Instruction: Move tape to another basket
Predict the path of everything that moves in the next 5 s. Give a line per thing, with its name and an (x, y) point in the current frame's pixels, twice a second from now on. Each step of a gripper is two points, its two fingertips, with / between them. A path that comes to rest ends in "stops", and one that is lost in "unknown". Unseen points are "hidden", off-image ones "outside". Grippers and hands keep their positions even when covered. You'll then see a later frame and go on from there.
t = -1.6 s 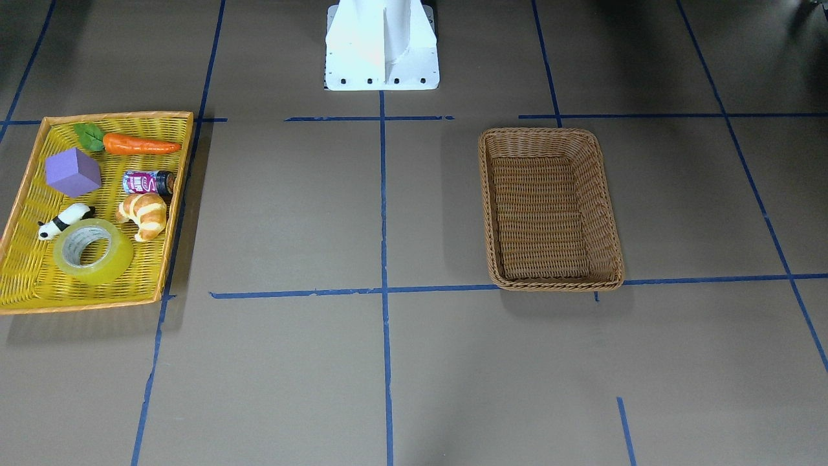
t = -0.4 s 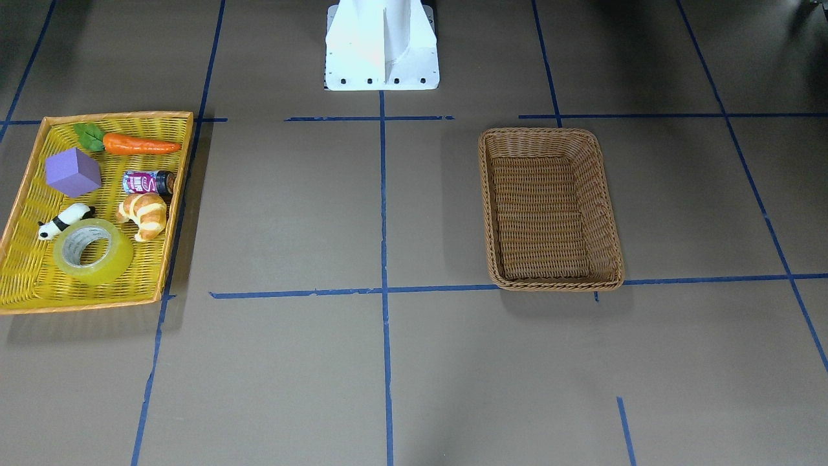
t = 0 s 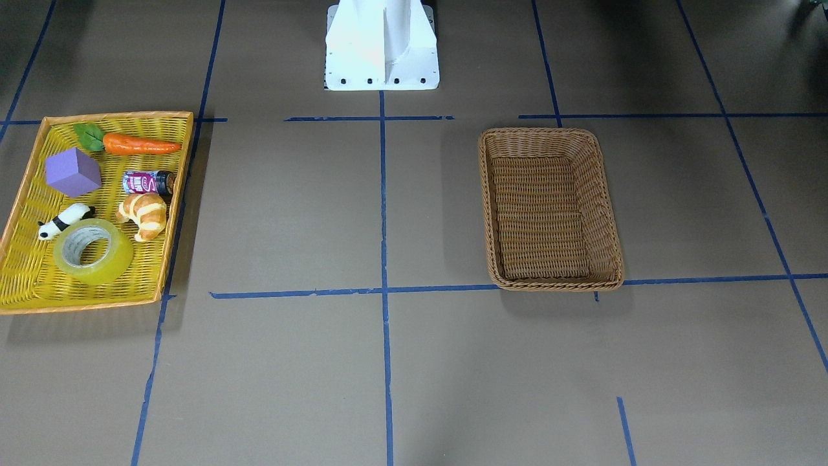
robot's right gripper: outside outside outside outside (53, 253)/outside (89, 252)/(35, 265) (95, 253)/(44, 265) (94, 254)/(46, 264) (79, 260)/(66, 263) (68, 261)/(56, 264) (67, 257)/(56, 260)

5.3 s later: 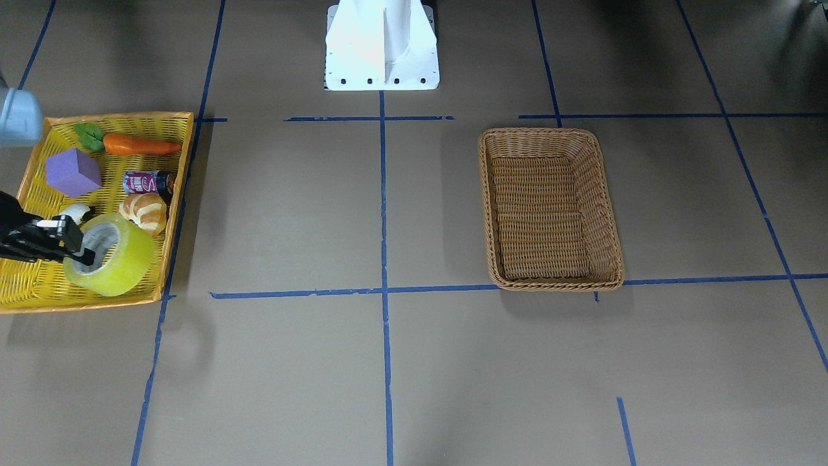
yellow tape roll: (109, 255) (179, 238) (238, 222) (267, 178) (296, 123) (320, 79) (337, 51) (353, 26) (362, 22) (372, 18) (375, 17)
robot's left gripper: outside (749, 205)/(703, 204) (611, 200)/(573, 197) (566, 170)/(538, 164) (526, 130)/(510, 116) (484, 90)/(476, 65) (444, 48)/(447, 16) (424, 23)/outside (405, 18)/outside (391, 11)/outside (381, 7)/outside
robot's right gripper: (95, 258)/(84, 261) (172, 244)/(163, 246) (229, 225)/(222, 227) (267, 195)/(262, 198) (296, 141)/(293, 147) (318, 88)/(315, 96) (333, 53)/(331, 63) (352, 34)/(351, 43) (360, 27)/(358, 36) (370, 26)/(368, 34) (374, 26)/(372, 34)

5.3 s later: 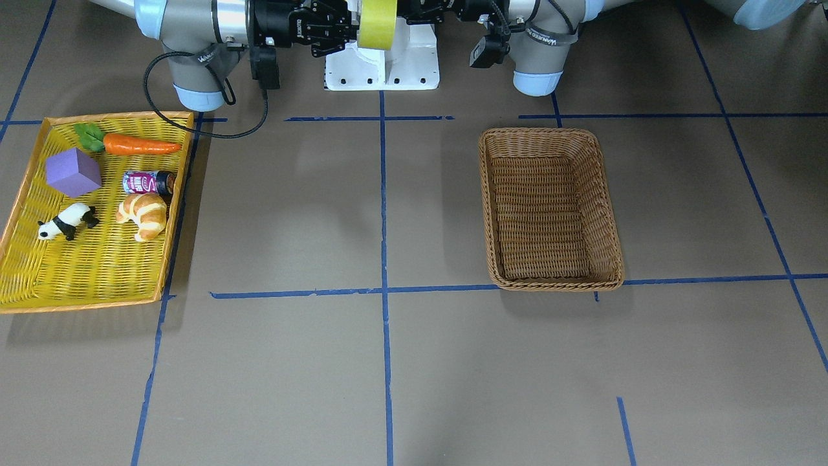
yellow tape roll: (378, 17) (378, 17) (379, 17) (381, 16) (384, 16) (408, 35) (443, 70) (487, 104) (524, 134) (536, 157) (547, 181)
robot's left gripper: (379, 6)/outside (377, 5)/outside outside outside outside (404, 14)/(406, 7) (433, 63)/(431, 56) (477, 104)/(472, 100) (511, 136)/(505, 134) (528, 160)/(521, 159) (534, 182)/(525, 180)
robot's right gripper: (374, 26)/(373, 34) (374, 26)/(373, 35) (374, 25)/(373, 35) (370, 13)/(365, 44) (368, 10)/(363, 45) (364, 14)/(359, 50) (337, 58)/(325, 93) (300, 148)/(269, 172) (228, 202)/(184, 217) (109, 221)/(47, 237) outside

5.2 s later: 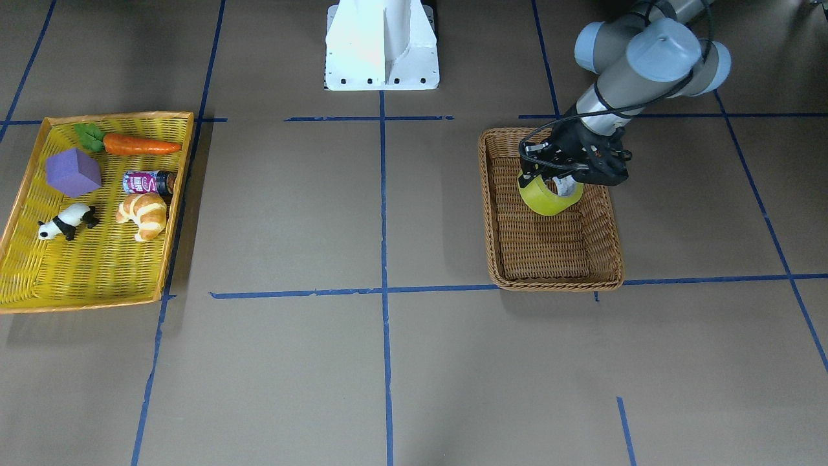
robot's left gripper: (531, 184)/(522, 183) (534, 174)/(525, 174) (529, 186)/(517, 186) (589, 197)/(544, 195) (689, 203)/(637, 197) (757, 190)/(704, 183) (801, 183)/(748, 178) outside/(827, 169) outside outside outside

